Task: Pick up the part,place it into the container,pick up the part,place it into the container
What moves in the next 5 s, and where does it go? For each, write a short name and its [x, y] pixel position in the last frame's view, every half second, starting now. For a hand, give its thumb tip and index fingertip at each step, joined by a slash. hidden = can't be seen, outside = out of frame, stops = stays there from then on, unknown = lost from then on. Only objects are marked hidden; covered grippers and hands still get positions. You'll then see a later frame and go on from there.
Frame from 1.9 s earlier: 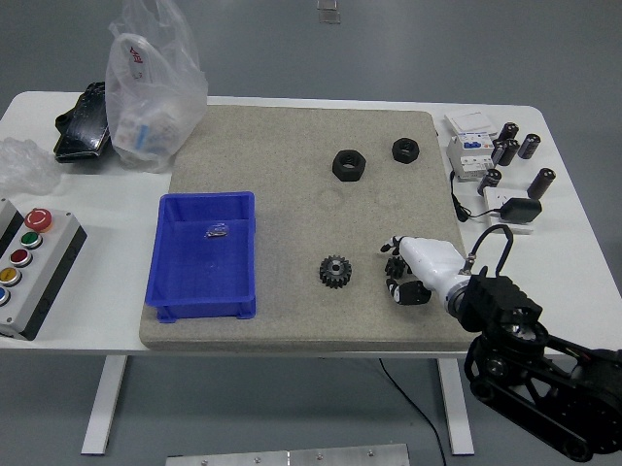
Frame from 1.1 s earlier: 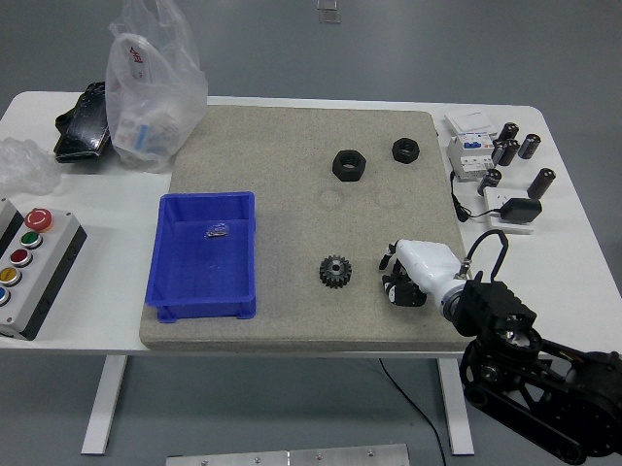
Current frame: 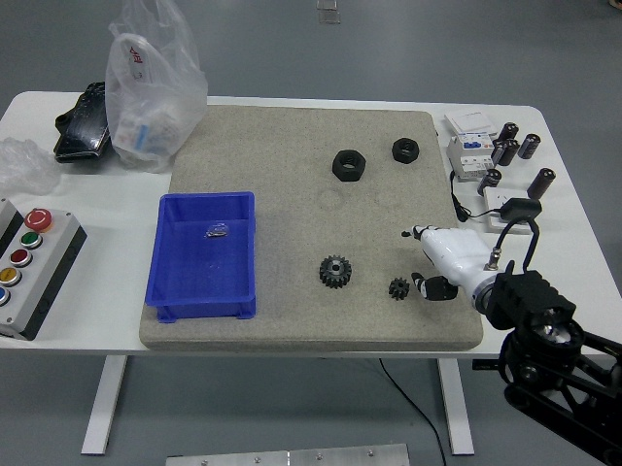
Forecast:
small black gear: [399, 288] [399, 288] [399, 288] [399, 289] [398, 289] [398, 289] [397, 292] [398, 254] [280, 194] [201, 228] [198, 246]
white and black robot hand: [414, 276]/[403, 234] [426, 288]/[410, 248] [417, 295]/[408, 256] [407, 296]/[398, 260] [404, 298]/[394, 268] [400, 300]/[391, 278] [398, 303]/[390, 283] [398, 264]/[391, 246] [282, 206]/[272, 185] [205, 239]/[191, 218] [205, 257]/[188, 236]

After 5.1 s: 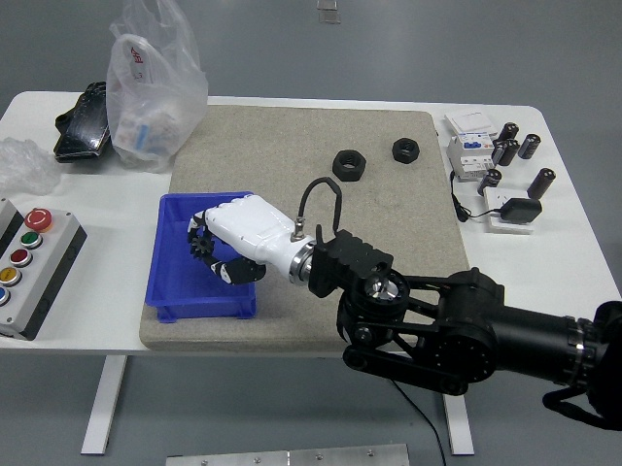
small black gear: [201, 248] [222, 266] [224, 291] stops
large black gear: hidden hidden hidden [335, 272] [335, 272] [335, 272] [335, 272] [335, 270] [322, 257] [262, 223] [226, 245]
white and black robot hand: [208, 259]/[191, 238] [230, 269]/[211, 247] [250, 260]/[226, 218] [307, 257]/[292, 210] [324, 276]/[312, 230] [324, 273]/[314, 221] [325, 292]/[318, 241] [329, 284]/[324, 250] [318, 270]/[313, 239] [263, 241]/[252, 204] [234, 263]/[214, 224]

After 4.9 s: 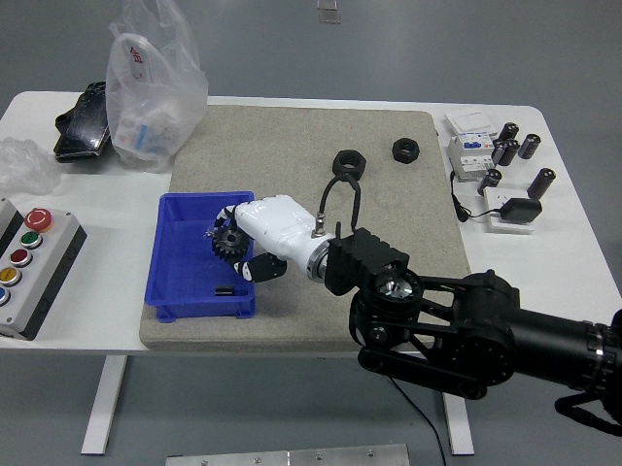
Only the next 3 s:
large black gear: [229, 243] [218, 248] [227, 230] [230, 223] stops
white and black robot hand: [235, 263]/[217, 224] [238, 254]/[216, 211] [276, 206]/[264, 154] [311, 176]/[310, 124] [352, 133]/[360, 86] [430, 93]/[447, 50] [571, 90]/[591, 46]

